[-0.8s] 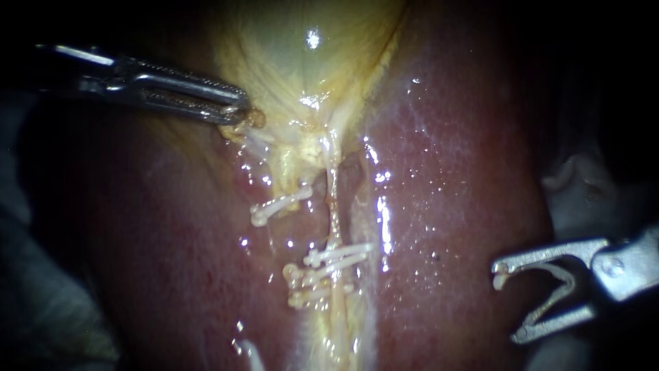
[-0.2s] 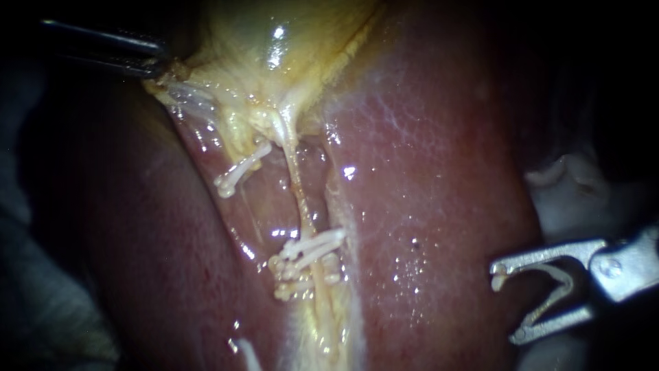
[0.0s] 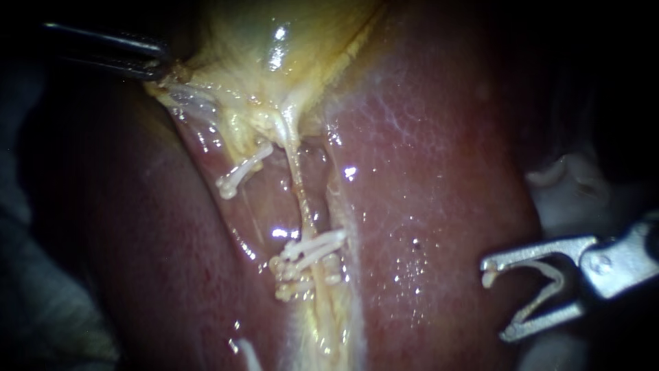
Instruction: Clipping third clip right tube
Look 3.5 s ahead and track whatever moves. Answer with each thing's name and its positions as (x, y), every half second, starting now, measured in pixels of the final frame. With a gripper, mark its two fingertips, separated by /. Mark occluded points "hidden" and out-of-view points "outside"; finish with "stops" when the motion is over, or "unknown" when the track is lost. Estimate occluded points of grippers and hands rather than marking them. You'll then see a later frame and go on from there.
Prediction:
white surgical clip: (524, 293) (452, 267) (397, 204) (349, 172) (318, 180) (299, 185) (289, 187) (281, 178)
right gripper: (482, 265)/(502, 337) (410, 240)/(427, 308) (361, 180)/(364, 234) (321, 149)/(312, 195) (295, 157)/(282, 199) (271, 166)/(261, 203) (257, 172)/(250, 205) (244, 170)/(241, 188)

